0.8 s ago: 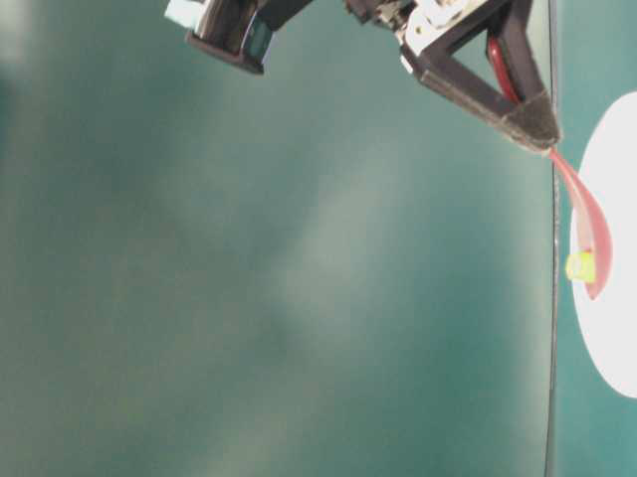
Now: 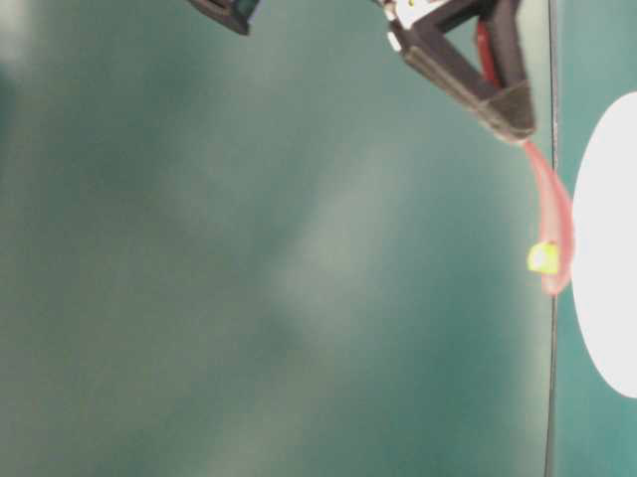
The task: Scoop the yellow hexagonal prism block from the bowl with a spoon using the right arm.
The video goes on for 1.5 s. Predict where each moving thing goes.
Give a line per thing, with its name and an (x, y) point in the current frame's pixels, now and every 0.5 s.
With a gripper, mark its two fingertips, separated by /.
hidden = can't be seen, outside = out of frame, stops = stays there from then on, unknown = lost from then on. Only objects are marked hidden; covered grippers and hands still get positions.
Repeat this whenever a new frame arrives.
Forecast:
red spoon: (544, 179) (443, 171) (429, 178) (429, 178)
yellow hexagonal block: (544, 258) (442, 237) (429, 242) (429, 242)
robot's right gripper: (522, 132)/(503, 134) (415, 121)/(407, 126) (392, 129)/(387, 134) (393, 128)/(387, 133)

